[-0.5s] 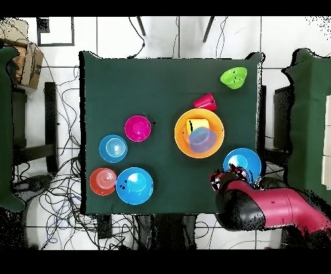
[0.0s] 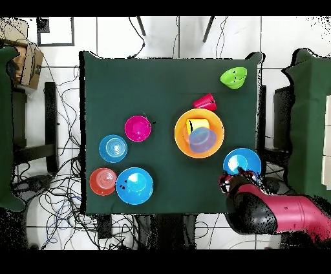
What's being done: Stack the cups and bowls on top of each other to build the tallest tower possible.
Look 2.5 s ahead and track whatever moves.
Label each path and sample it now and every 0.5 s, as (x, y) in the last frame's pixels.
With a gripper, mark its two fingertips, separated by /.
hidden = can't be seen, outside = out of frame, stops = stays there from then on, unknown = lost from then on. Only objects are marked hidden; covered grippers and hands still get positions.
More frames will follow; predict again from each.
gripper: (226, 170)/(237, 168) (232, 173)/(242, 171) (230, 177)/(240, 174) (227, 176)/(237, 173) (228, 179)/(237, 176) (227, 178)/(237, 176)

